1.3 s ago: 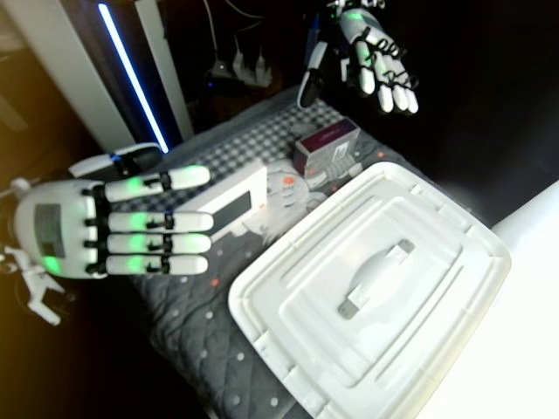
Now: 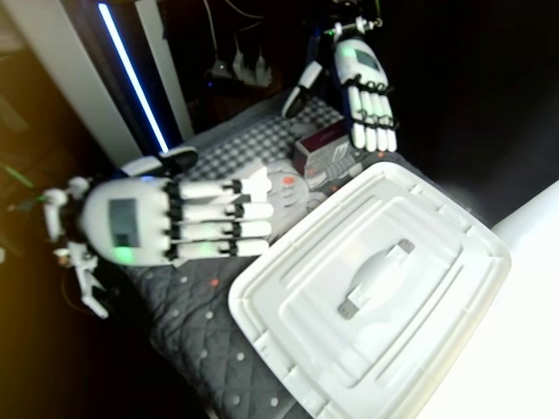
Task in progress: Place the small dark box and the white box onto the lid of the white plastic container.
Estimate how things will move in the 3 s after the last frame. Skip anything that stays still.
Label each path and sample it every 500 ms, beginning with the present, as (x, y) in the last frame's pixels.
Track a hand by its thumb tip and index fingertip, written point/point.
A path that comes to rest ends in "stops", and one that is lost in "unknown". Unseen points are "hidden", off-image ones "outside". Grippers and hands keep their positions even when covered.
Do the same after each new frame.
small dark maroon box: (327, 148) (327, 148) (326, 150) (324, 145) (328, 134) (376, 149) (393, 203)
flat white box: (215, 212) (215, 212) (214, 210) (215, 207) (219, 209) (260, 211) (303, 283)
left robot hand: (196, 156)/(270, 185) (198, 169)/(269, 199) (193, 191)/(243, 203) (193, 194)/(238, 202) (196, 194)/(240, 201) (225, 192)/(279, 208) (262, 229)/(356, 237)
right robot hand: (286, 116)/(358, 147) (287, 123)/(353, 161) (295, 134)/(340, 170) (306, 130)/(332, 163) (319, 118)/(332, 149) (364, 129)/(384, 166) (376, 171)/(458, 203)

